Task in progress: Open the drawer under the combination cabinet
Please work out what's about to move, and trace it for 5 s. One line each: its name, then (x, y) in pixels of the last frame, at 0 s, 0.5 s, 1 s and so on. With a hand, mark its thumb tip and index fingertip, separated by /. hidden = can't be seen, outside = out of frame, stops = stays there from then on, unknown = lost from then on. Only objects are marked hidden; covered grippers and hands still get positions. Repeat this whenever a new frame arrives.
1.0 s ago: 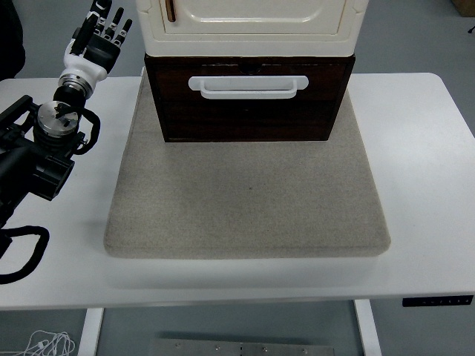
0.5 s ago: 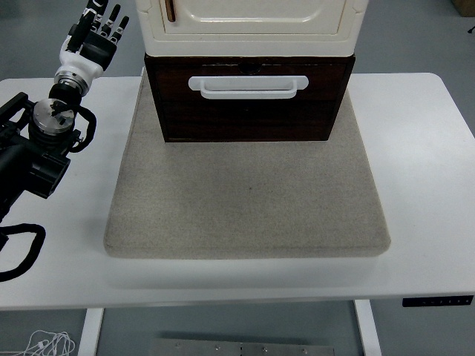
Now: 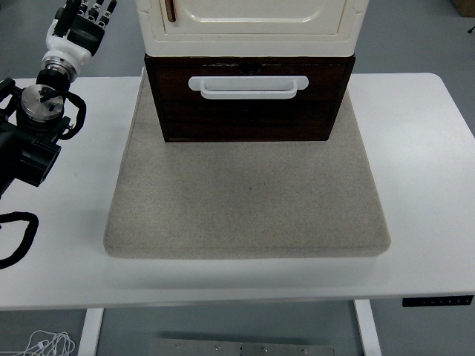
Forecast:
black and white robot hand: (75, 1)/(89, 0) outside outside outside outside (258, 146)/(312, 84) (241, 150)/(280, 96) (240, 137)/(270, 85) (238, 131)/(266, 77) (232, 133)/(258, 81) (235, 137)/(261, 88)

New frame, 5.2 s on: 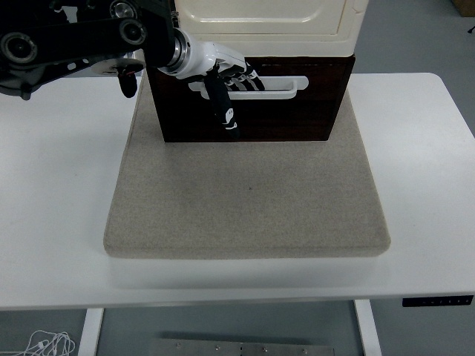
dark wooden drawer with white handle: (249, 80) (250, 87) (251, 96) stops
black and white robot hand: (236, 139)/(263, 90) (229, 144)/(264, 101) (228, 151)/(269, 112) (226, 150)/(272, 111) (232, 146)/(278, 105) (306, 80)/(372, 16) outside outside outside outside (85, 7)/(100, 0)

